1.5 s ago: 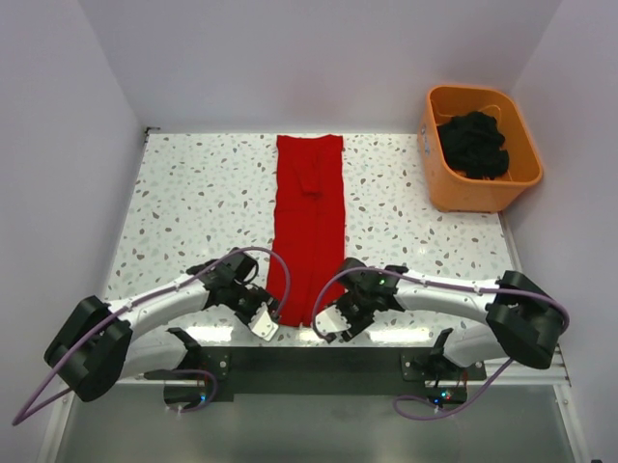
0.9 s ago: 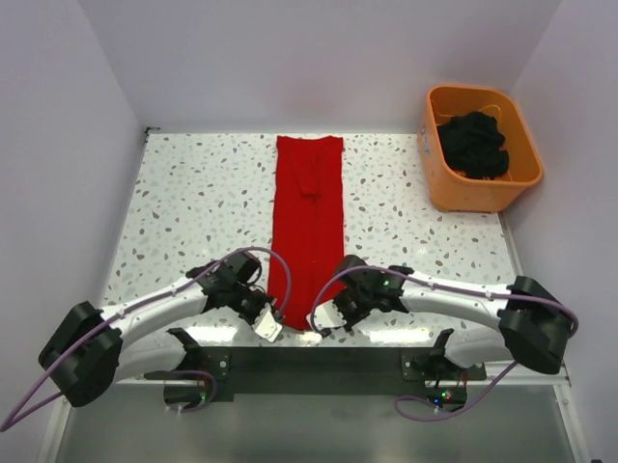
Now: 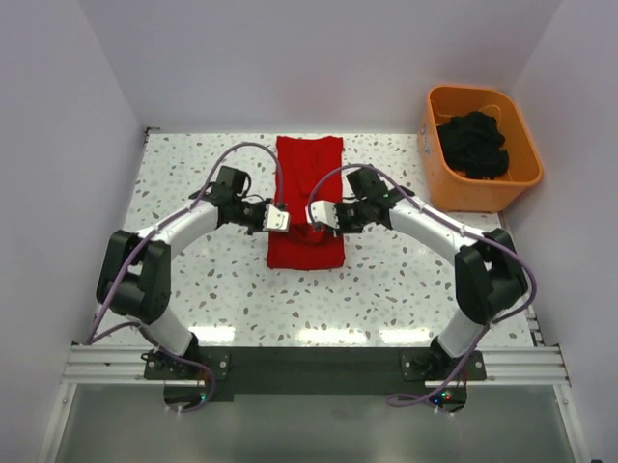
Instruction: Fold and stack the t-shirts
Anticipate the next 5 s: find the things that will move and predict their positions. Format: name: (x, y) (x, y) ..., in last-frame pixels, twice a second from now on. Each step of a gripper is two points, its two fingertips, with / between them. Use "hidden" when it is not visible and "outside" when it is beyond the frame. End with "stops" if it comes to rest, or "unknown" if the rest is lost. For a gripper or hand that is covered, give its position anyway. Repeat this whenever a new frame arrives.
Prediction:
red t-shirt: (308, 204) (308, 200) (307, 197) (307, 196) (307, 196) (307, 196) (307, 194) (309, 190) (311, 218) (316, 261) (314, 248)
robot's left gripper: (284, 227)/(284, 227) (283, 201)/(283, 201) (284, 197)/(284, 200) (263, 175)/(265, 191) (276, 236)/(274, 251) (275, 245)/(272, 258) (274, 248)/(274, 248) (278, 224)/(278, 224) (276, 259)/(276, 259) (283, 239)/(283, 239) (285, 200)/(285, 200)
robot's right gripper: (333, 229)/(333, 229) (331, 204)/(331, 204) (331, 204)/(331, 200) (341, 202)/(341, 191) (330, 259)/(328, 249) (334, 261)/(332, 251) (334, 253)/(334, 253) (338, 222)/(338, 222) (347, 256)/(347, 256) (354, 245)/(354, 245) (344, 216)/(344, 216)

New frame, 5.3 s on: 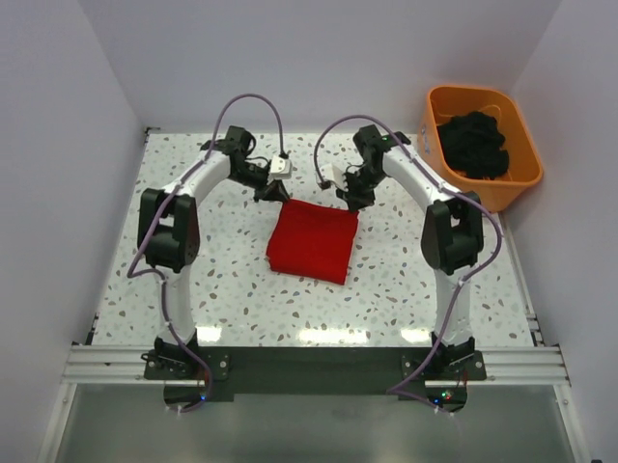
red t-shirt: (313, 241) (314, 237) (321, 224) (321, 224) (322, 226) (323, 226) (323, 225) (279, 213) (199, 191) (171, 180) (169, 179)
robot's left gripper: (290, 200)/(290, 200) (292, 199)/(292, 199) (283, 174)/(290, 183) (300, 214)/(308, 221) (294, 241)/(301, 238) (257, 198)/(277, 206) (318, 215)/(344, 228) (274, 204)/(302, 210) (170, 168)/(193, 183) (172, 159)/(188, 181) (160, 188)/(185, 202)
robot's right gripper: (349, 212)/(349, 212) (350, 212)/(350, 212) (351, 193)/(356, 177) (334, 219)/(343, 212) (344, 257)/(352, 256) (337, 212)/(354, 200) (378, 197)/(408, 187) (386, 202)/(415, 190) (382, 202)/(410, 190) stops

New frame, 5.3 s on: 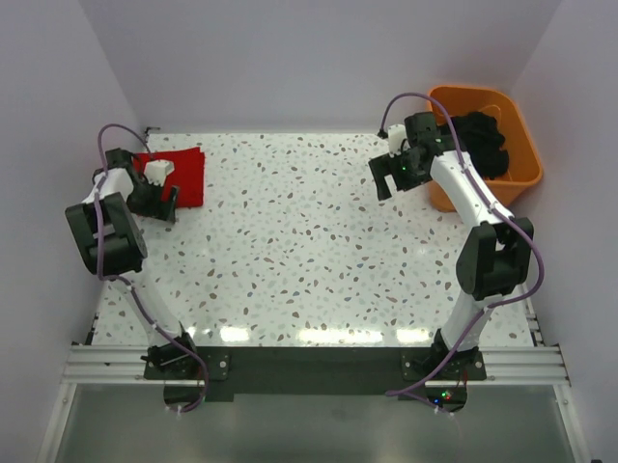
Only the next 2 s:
red t-shirt: (169, 178) (170, 168) (170, 162) (169, 157) (169, 151)
robot's left gripper: (150, 215)/(175, 221) (150, 195)/(175, 200) (161, 180)/(186, 186) (176, 153)/(203, 164) (256, 185)/(277, 208)
robot's right gripper: (380, 198)/(407, 187) (380, 199)/(408, 188) (379, 199)/(407, 188) (380, 187)/(407, 174) (389, 227)/(417, 212)

